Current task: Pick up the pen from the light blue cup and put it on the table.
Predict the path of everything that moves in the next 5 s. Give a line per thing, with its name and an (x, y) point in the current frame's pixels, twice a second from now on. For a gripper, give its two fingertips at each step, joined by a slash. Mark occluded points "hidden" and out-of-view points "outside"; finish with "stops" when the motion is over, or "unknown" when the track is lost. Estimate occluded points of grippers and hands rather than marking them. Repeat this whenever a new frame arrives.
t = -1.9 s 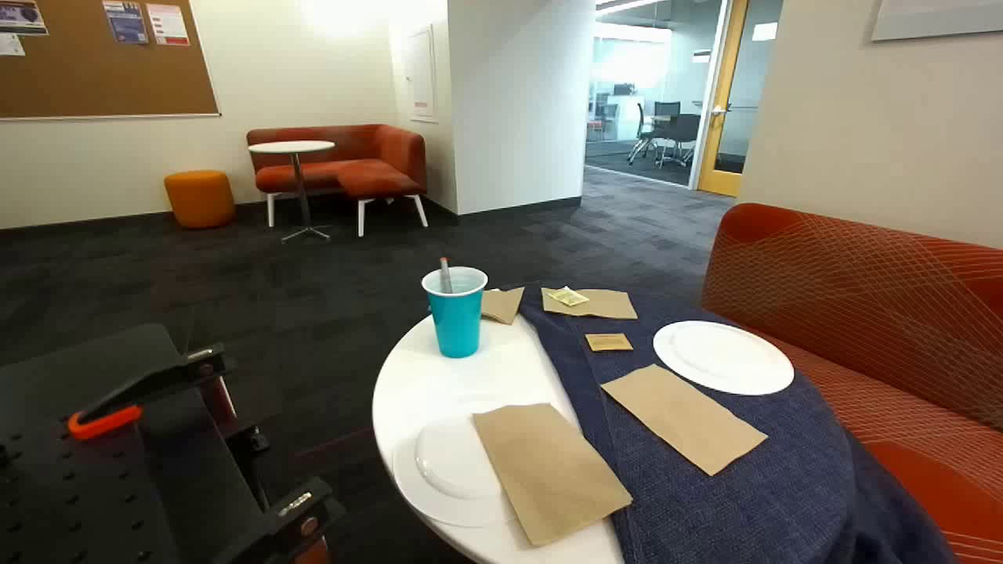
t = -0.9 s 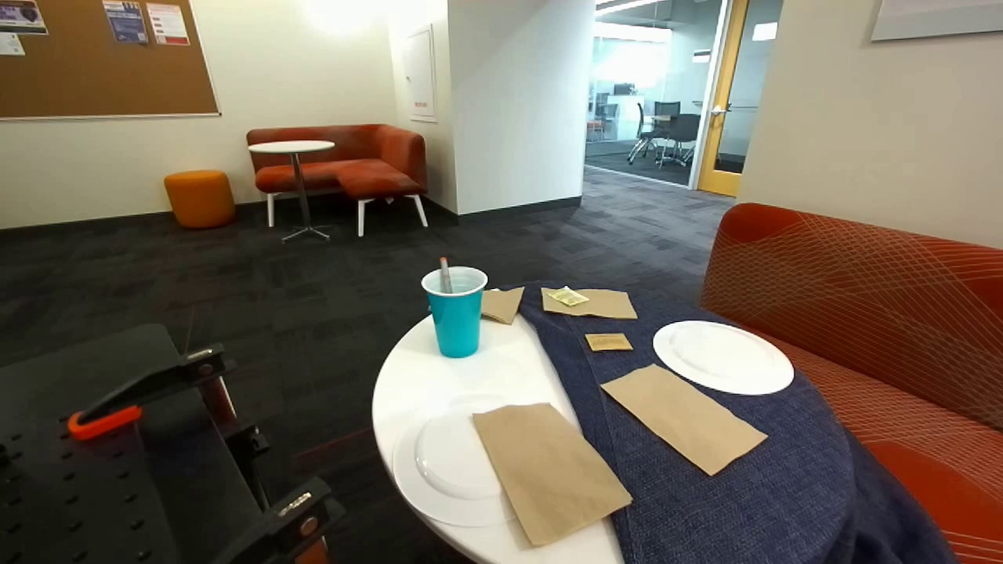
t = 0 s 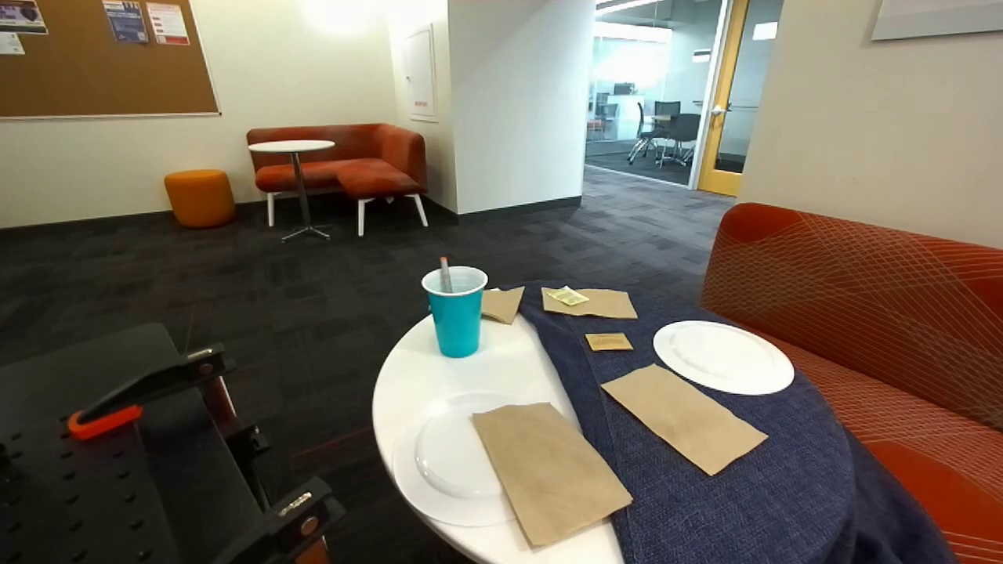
gripper: outside (489, 33)/(398, 12) (481, 35)/(392, 11) (453, 71)/(373, 47) (457, 113)/(388, 108) (467, 146)/(402, 156) (450, 173)/(389, 185) (452, 202)/(395, 214) (453, 209)/(397, 221) (454, 224)/(408, 233) (460, 245)/(422, 254)

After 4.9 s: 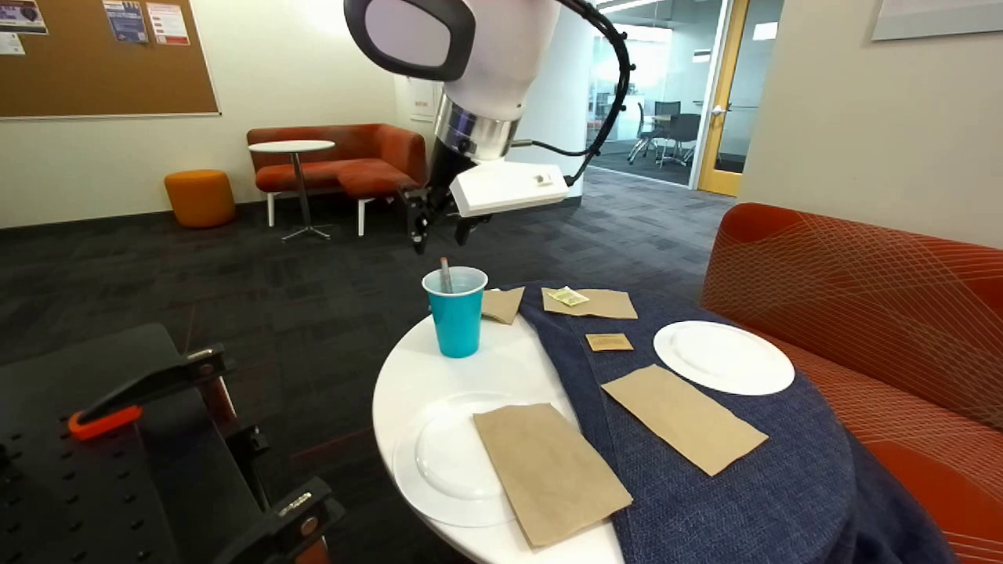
orange and grey pen: (451, 302) (451, 302) (451, 302) (451, 302) (452, 302) (456, 305) (457, 286) (451, 243) (441, 178) (478, 165) (521, 169)
gripper: (458, 243)/(420, 251) (464, 258)/(434, 265) (465, 270)/(441, 277) (464, 277)/(441, 283) (459, 279)/(437, 285) (451, 282)/(445, 283) (458, 269)/(452, 271) (456, 218)/(450, 219) (444, 148)/(436, 148) (476, 118)/(468, 118) (526, 134)/(517, 135)

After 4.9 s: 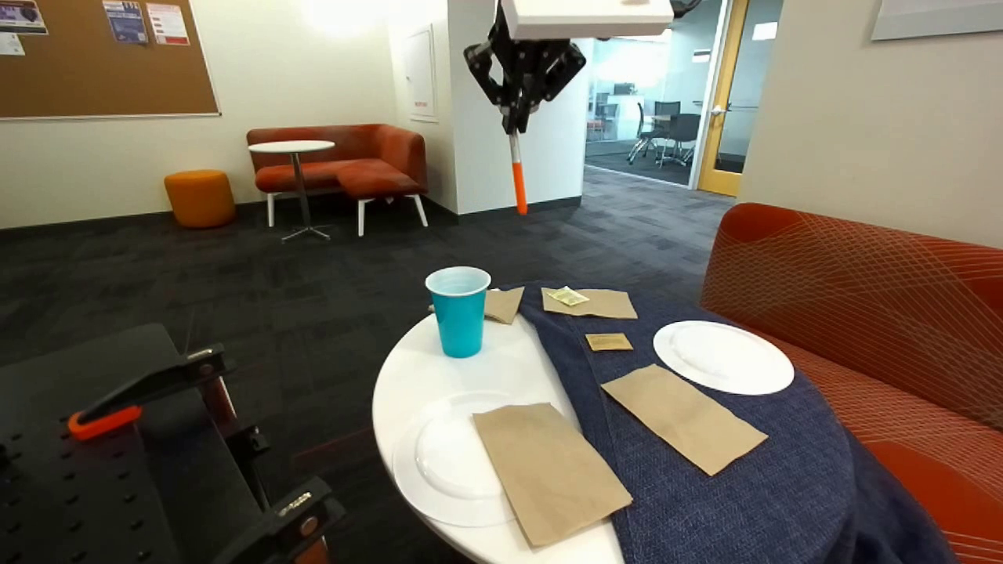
orange and grey pen: (517, 163) (548, 208) (580, 243) (609, 266) (625, 294) (648, 323) (662, 353) (661, 382) (655, 409) (649, 437) (638, 449)
gripper: (520, 130)/(511, 131) (551, 173)/(542, 174) (580, 216)/(570, 218) (602, 226)/(593, 229) (615, 251)/(606, 253) (638, 281)/(629, 284) (651, 308)/(643, 310) (663, 342)/(654, 344) (665, 378)/(656, 381) (647, 389)/(635, 392) (665, 372)/(615, 384)

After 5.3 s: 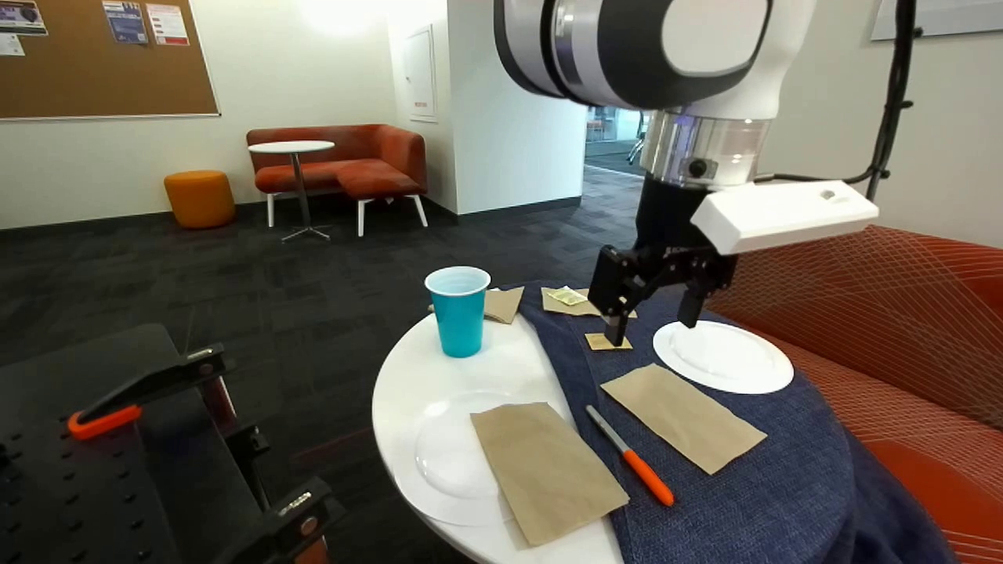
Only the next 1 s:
gripper: (683, 324)/(617, 342) (694, 225)/(626, 241) (702, 134)/(626, 144)

